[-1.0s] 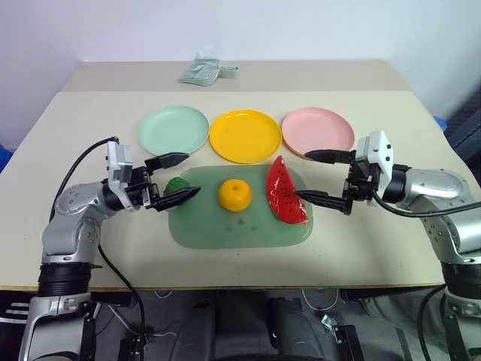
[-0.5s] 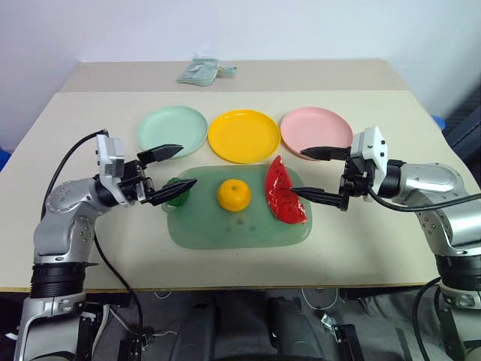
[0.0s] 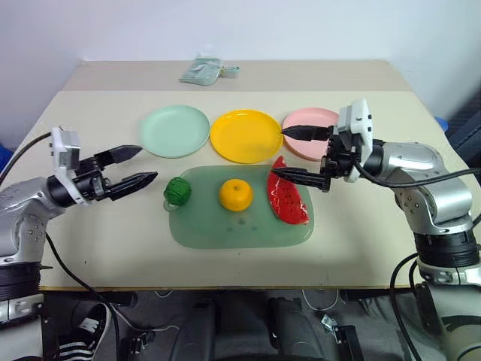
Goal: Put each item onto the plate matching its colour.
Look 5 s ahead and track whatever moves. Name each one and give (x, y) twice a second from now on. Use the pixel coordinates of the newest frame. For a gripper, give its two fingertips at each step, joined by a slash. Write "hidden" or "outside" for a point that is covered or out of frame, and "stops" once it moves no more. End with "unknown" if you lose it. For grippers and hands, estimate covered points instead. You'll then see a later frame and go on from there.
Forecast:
green round vegetable: (177, 191) (177, 191) (176, 185) (164, 148) (152, 122) (151, 126) (150, 129) (149, 131) stops
orange fruit: (235, 195) (235, 195) (235, 195) (235, 195) (235, 195) (235, 195) (235, 195) (236, 180) (236, 157) (237, 138) (235, 138)
left gripper: (142, 148)/(158, 173) (166, 173)/(182, 198) (173, 174)/(188, 191) (160, 142)/(180, 150) (153, 124)/(174, 127) (191, 147)/(206, 162) (230, 171)/(239, 198) (235, 161)/(246, 186) (231, 136)/(249, 155) (229, 111)/(254, 124) (218, 134)/(231, 157)
right gripper: (280, 132)/(271, 170) (258, 134)/(253, 179) (264, 133)/(255, 178) (263, 125)/(250, 167) (259, 116)/(241, 152) (265, 135)/(253, 173) (272, 155)/(264, 194) (276, 151)/(266, 189) (280, 135)/(266, 170) (286, 127)/(268, 158) (287, 148)/(267, 173)

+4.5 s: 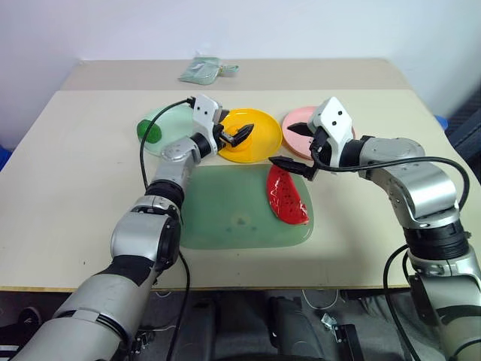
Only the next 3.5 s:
green round vegetable: (149, 131) (147, 132) (145, 133) (144, 133) (144, 133) (143, 133) (142, 134) (139, 135)
red watermelon slice: (285, 194) (283, 194) (282, 193) (281, 192) (283, 187) (292, 163) (305, 137) (316, 118)
left gripper: (229, 111)/(254, 124) (218, 134)/(231, 157) (206, 158)/(208, 189) (206, 164)/(207, 197) (209, 163)/(211, 196) (208, 158)/(214, 189) (205, 152)/(215, 182) (199, 145)/(213, 174)
right gripper: (286, 127)/(268, 158) (287, 148)/(267, 173) (287, 169)/(265, 188) (286, 182)/(266, 198) (289, 180)/(278, 188) (299, 155)/(291, 158) (315, 126)/(307, 125) (338, 71)/(328, 62)

